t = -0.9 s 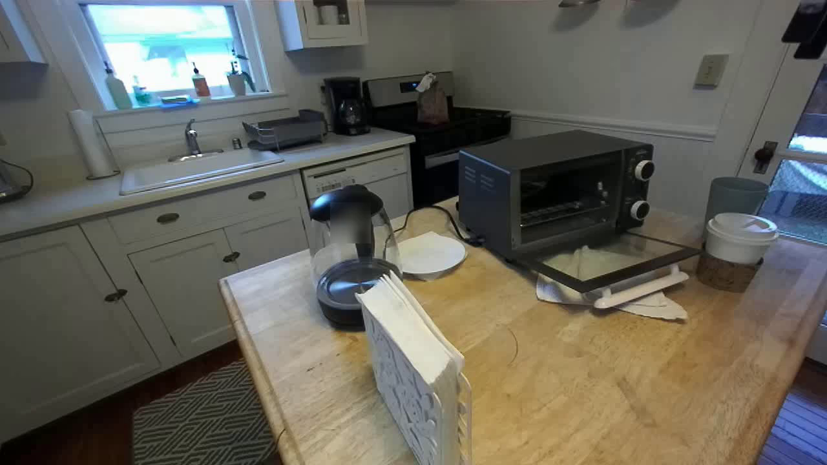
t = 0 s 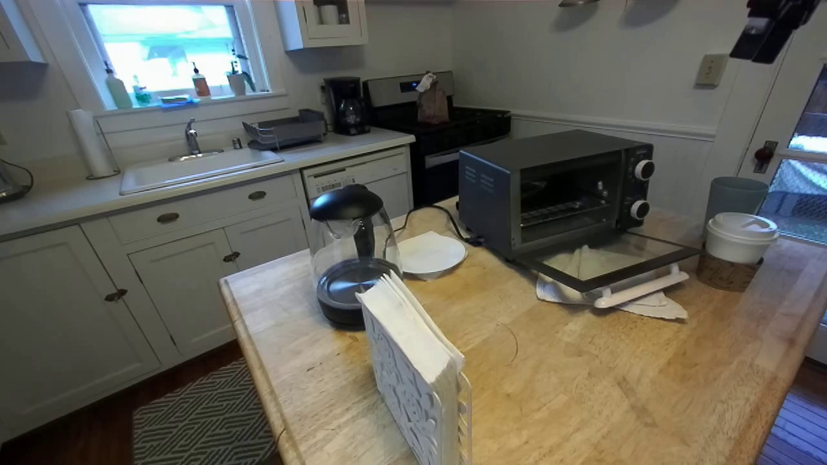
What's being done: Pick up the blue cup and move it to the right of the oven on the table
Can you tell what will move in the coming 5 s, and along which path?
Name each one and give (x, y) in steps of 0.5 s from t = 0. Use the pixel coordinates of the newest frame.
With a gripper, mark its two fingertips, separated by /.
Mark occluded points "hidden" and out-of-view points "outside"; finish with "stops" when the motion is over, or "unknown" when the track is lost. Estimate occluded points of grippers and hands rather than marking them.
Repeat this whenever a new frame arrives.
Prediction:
blue cup: (733, 212) (733, 212) (733, 212) (733, 212) (733, 212) (733, 212) (732, 208) (729, 180) (725, 151) (683, 98) (664, 76)
gripper: (761, 65)/(741, 62) (758, 109)/(767, 111) (753, 130)/(765, 131) (766, 127)/(777, 144) (751, 158)/(755, 180) (734, 178)/(741, 200) (736, 194)/(737, 205) (749, 201)/(749, 202) (743, 145)/(743, 147) (709, 89)/(710, 91) (698, 62)/(700, 63)

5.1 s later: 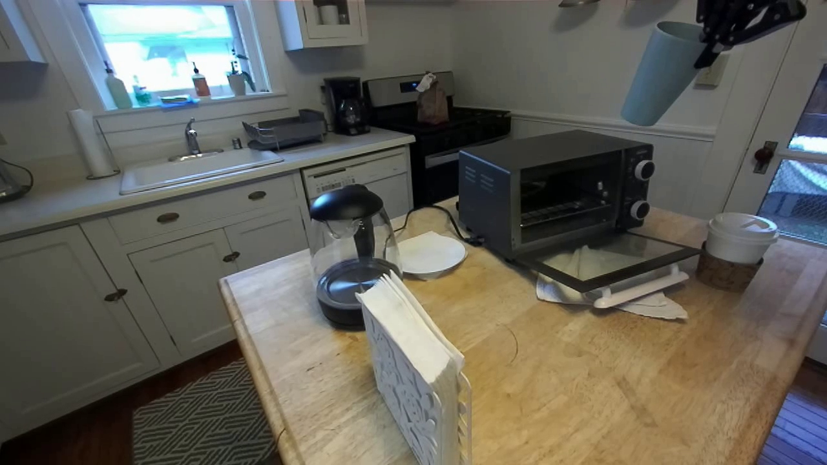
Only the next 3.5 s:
blue cup: (662, 74) (588, 137) (514, 201) (484, 236) (483, 248) (484, 256) (487, 260) (487, 263)
gripper: (698, 62)/(700, 64) (598, 83)/(600, 85) (506, 191)/(508, 192) (515, 228)/(517, 229) (506, 236)/(508, 237) (505, 247)/(508, 248) (510, 247)/(512, 248) (503, 249)/(511, 252)

